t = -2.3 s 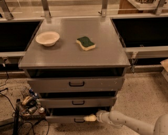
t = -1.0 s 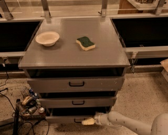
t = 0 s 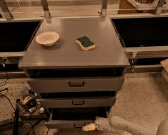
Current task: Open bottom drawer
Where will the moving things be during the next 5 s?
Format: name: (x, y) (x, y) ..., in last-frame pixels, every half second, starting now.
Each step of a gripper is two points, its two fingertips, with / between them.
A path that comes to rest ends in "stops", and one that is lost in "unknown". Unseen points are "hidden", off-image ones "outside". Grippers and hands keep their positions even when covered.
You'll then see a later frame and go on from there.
gray drawer with black handle: (78, 117) (78, 117) (78, 118) (78, 120) (78, 120) (78, 121) (78, 122) (78, 122) (79, 123) stops
white gripper with yellow fingers: (83, 129)/(93, 119) (83, 129)/(94, 120) (84, 131)/(94, 121) (85, 134)/(95, 123) (86, 134)/(96, 123) (86, 134)/(96, 124) (88, 134)/(97, 126) (88, 134)/(97, 127) (89, 134)/(97, 129) (89, 134)/(98, 130) (90, 134)/(98, 130)

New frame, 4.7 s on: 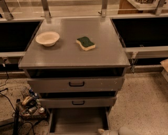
white gripper with yellow fingers: (89, 134)/(98, 130) (90, 134)/(98, 131) (90, 134)/(99, 133) (91, 134)/(99, 134) outside outside outside outside outside outside outside

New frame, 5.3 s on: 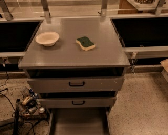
white gripper with yellow fingers: outside outside outside (90, 134)/(98, 130) (90, 134)/(97, 131) (89, 134)/(96, 132) (90, 134)/(96, 133) (90, 134)/(97, 134) outside outside outside

